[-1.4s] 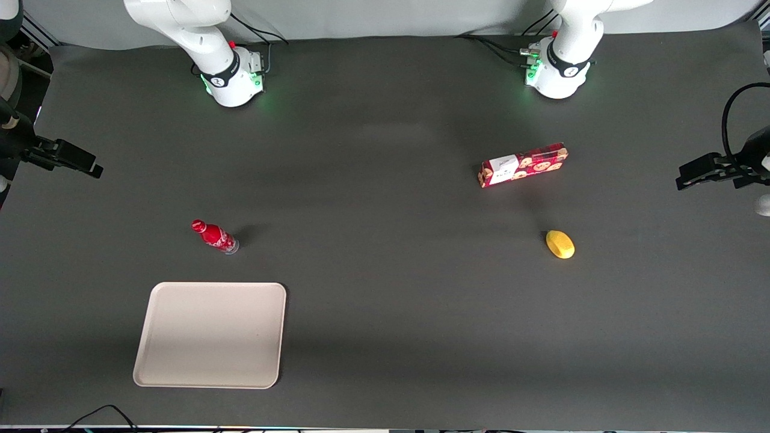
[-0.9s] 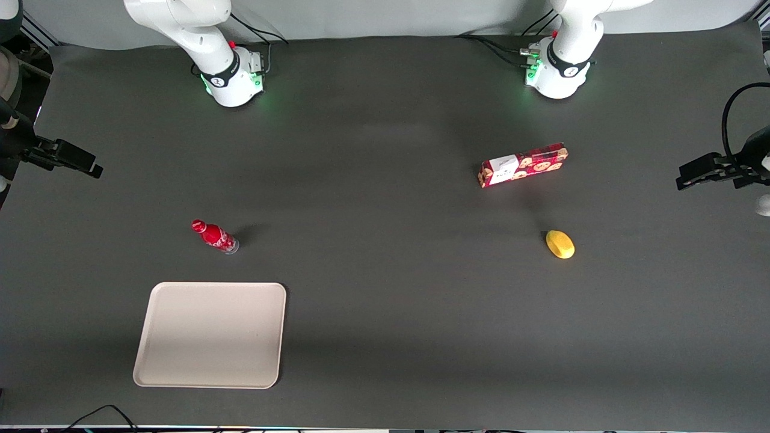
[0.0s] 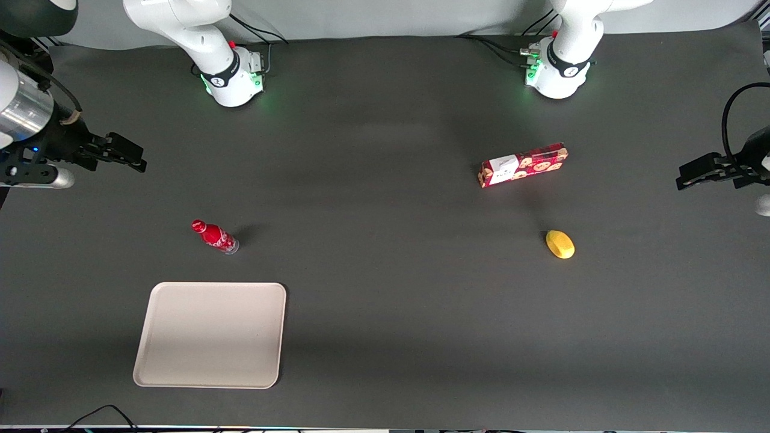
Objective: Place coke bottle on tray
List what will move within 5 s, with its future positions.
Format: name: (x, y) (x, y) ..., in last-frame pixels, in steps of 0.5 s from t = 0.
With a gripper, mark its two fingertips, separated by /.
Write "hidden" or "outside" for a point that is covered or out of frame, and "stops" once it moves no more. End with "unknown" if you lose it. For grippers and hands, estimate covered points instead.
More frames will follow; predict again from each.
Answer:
red coke bottle: (217, 238) (217, 238) (217, 238) (217, 238) (217, 238) (217, 238) (217, 238) (219, 238) (187, 211) (158, 195) (142, 230)
gripper: (98, 167)/(143, 167) (142, 200)/(180, 201) (167, 212)/(202, 213) (176, 225)/(209, 225) (184, 230)/(216, 231) (188, 231)/(219, 232) (199, 231)/(218, 232) (204, 232)/(217, 232) (180, 217)/(194, 216) (120, 168)/(139, 165) (116, 224)/(134, 220)

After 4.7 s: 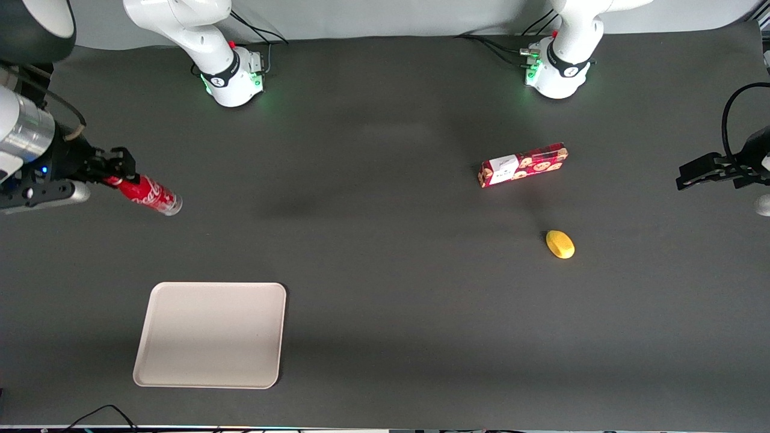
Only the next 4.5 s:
red coke bottle: (147, 194) (138, 260) (134, 307) (141, 314) (147, 314) stops
gripper: (120, 184)/(138, 181) (113, 256)/(130, 251) (110, 306)/(126, 298) (120, 316)/(134, 308) (127, 316)/(140, 307) (123, 320)/(144, 306) (110, 321)/(146, 304) (94, 244)/(135, 242) (61, 174)/(106, 173) (41, 165)/(87, 166)

